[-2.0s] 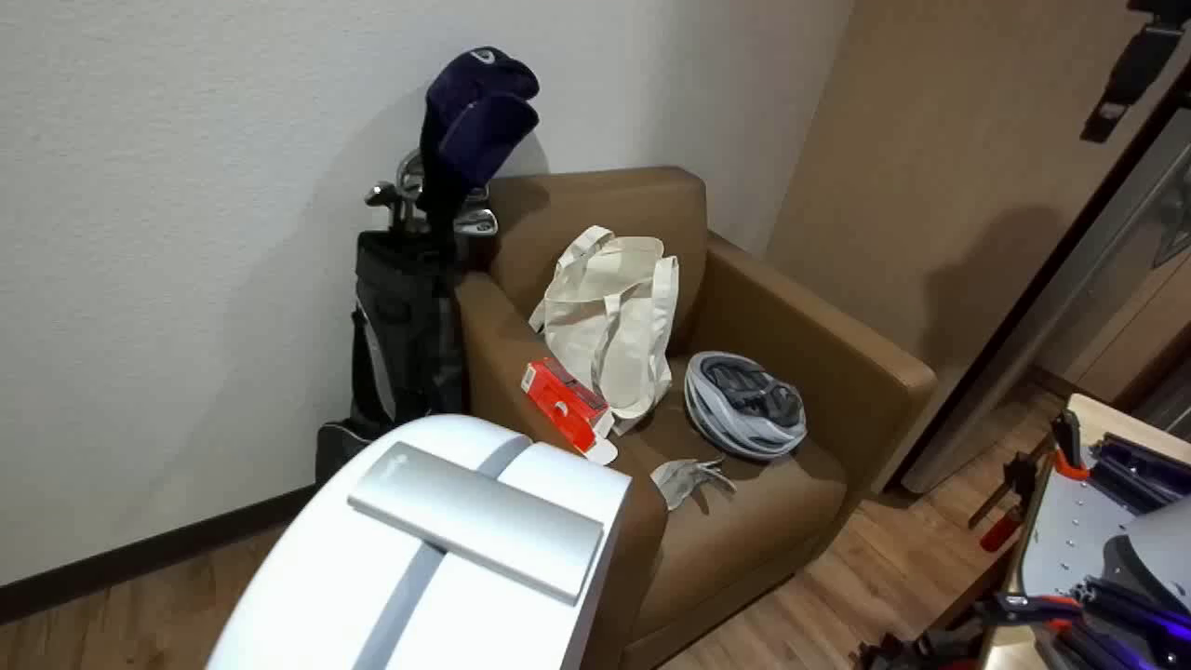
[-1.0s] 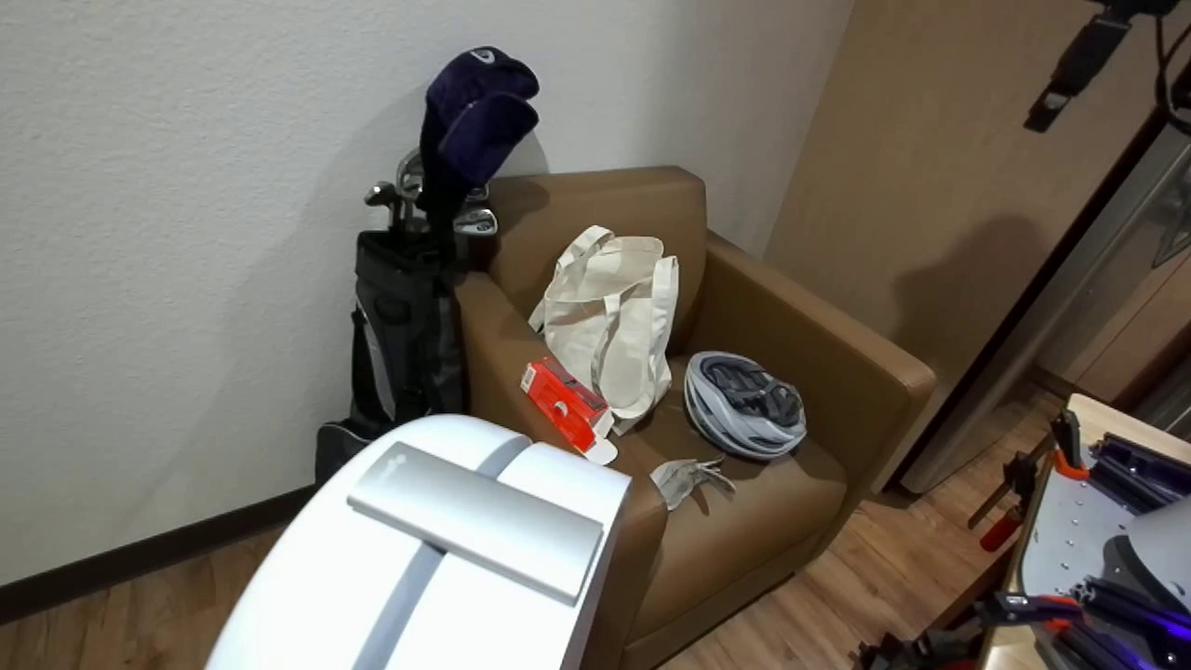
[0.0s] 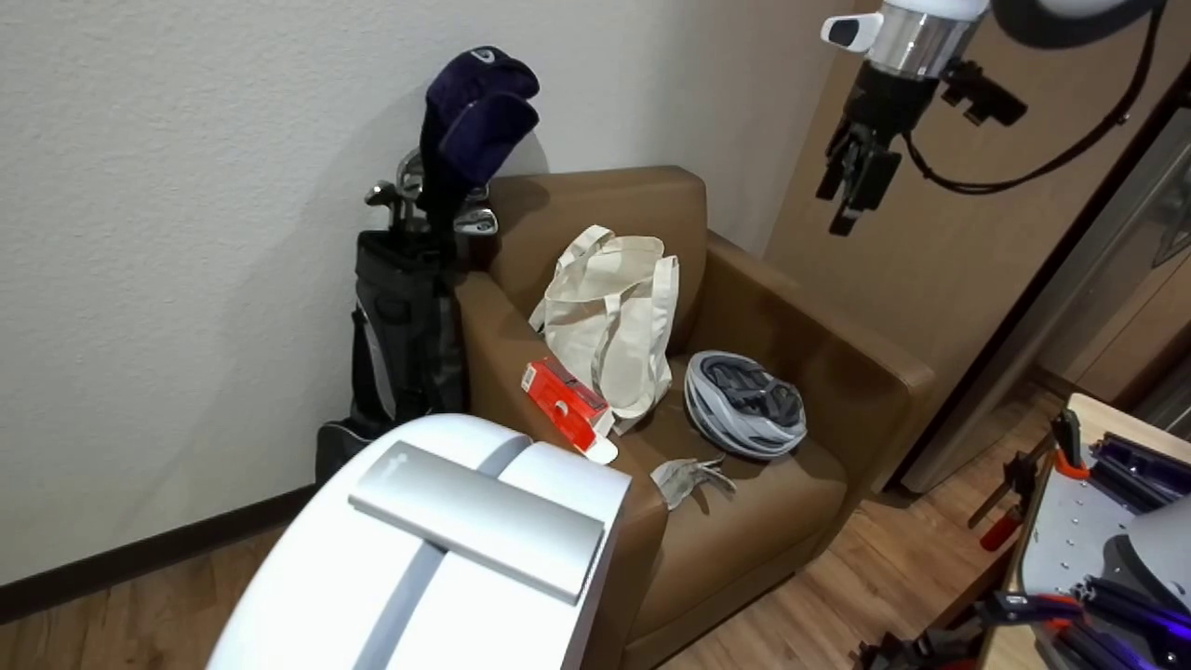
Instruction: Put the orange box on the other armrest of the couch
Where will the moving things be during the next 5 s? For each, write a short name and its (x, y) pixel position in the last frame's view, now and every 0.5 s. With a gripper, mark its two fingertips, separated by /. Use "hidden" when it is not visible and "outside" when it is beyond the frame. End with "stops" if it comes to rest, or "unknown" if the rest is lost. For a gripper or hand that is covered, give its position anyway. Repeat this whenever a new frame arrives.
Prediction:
gripper: (824, 200)/(836, 233) (819, 217)/(828, 247) (793, 283)/(773, 308) (736, 348)/(703, 382) (710, 362)/(674, 398) (682, 330)/(639, 368) (637, 345)/(601, 387) (605, 362)/(574, 402) (603, 370)/(569, 407) (611, 366)/(569, 386) (629, 404)/(592, 426)

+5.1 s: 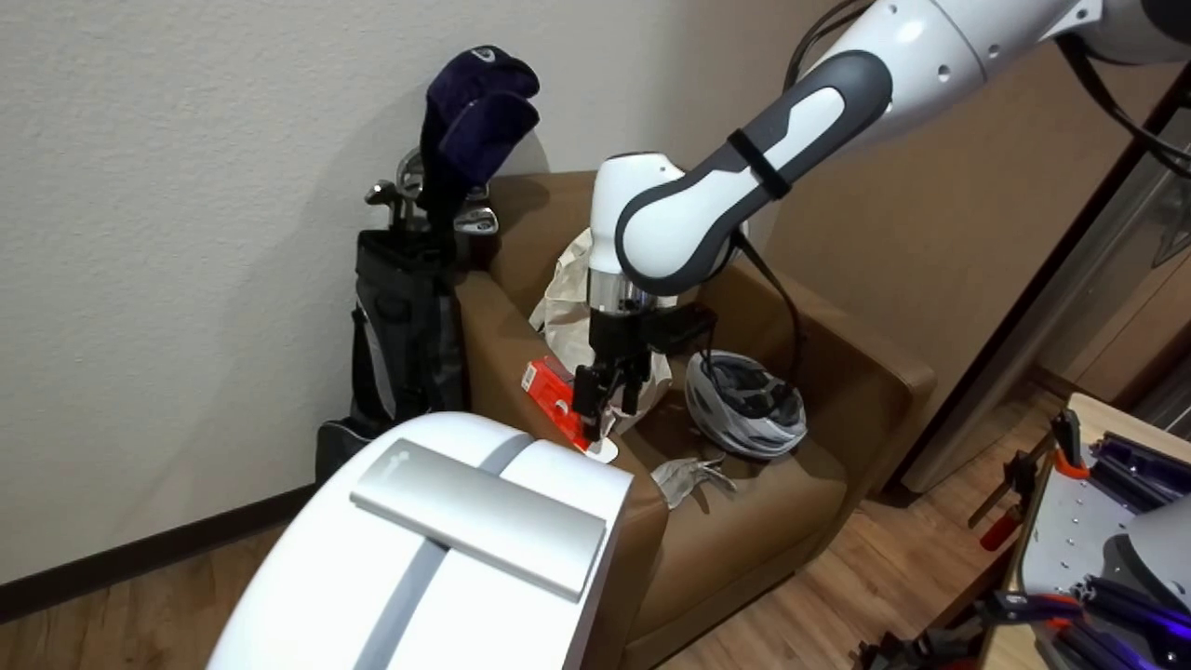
orange cardboard box: (568, 406) (568, 406) (567, 406) (564, 403) (559, 387) (571, 327) (637, 248) (727, 219) (754, 218) (808, 237) (820, 254)
gripper: (628, 414)/(593, 438) (617, 421)/(585, 446) (596, 400)/(564, 423) (595, 411)/(575, 425) (583, 414)/(578, 417) (577, 352)/(575, 353) (647, 262)/(644, 262) (747, 237)/(745, 236) (762, 240)/(760, 239) (827, 251)/(825, 251) (848, 271)/(846, 271)

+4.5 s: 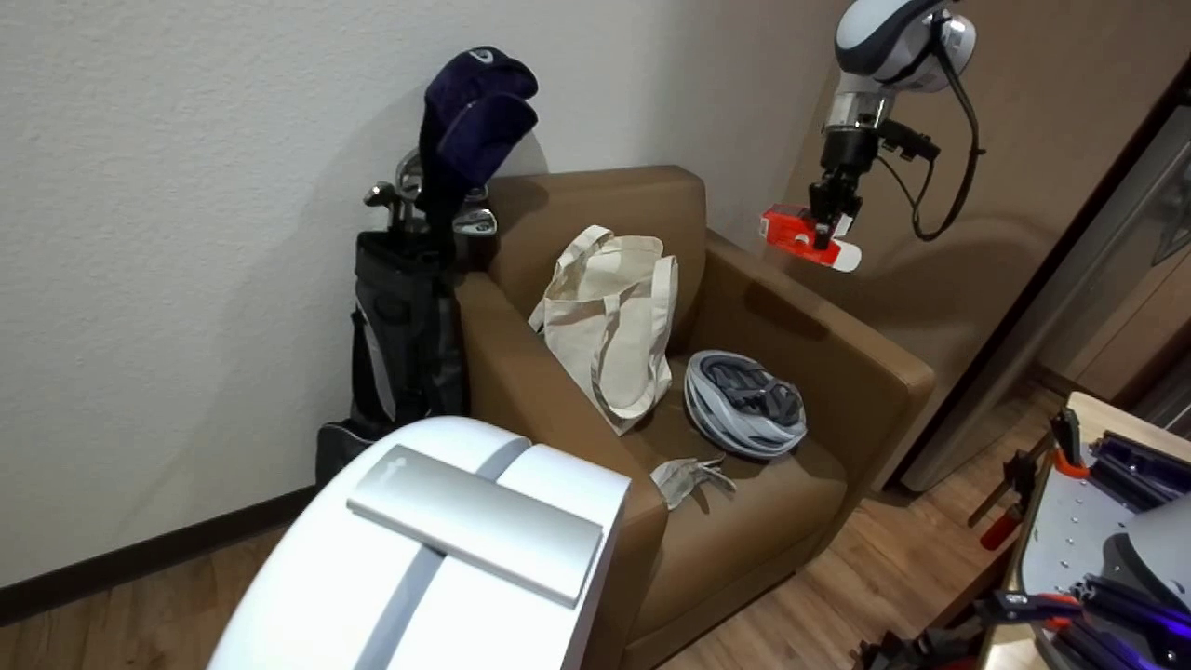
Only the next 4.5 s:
orange cardboard box: (808, 236) (819, 253) (827, 266) (830, 274) (833, 282) (833, 291) (830, 297) (831, 307) stops
gripper: (823, 250)/(821, 249) (848, 270)/(846, 270) (841, 270)/(840, 271) (844, 276)/(841, 276) (846, 287)/(844, 288) (846, 307)/(844, 307) (848, 305)/(838, 308) (855, 295)/(831, 301) (851, 277)/(823, 282) (838, 252)/(813, 254)

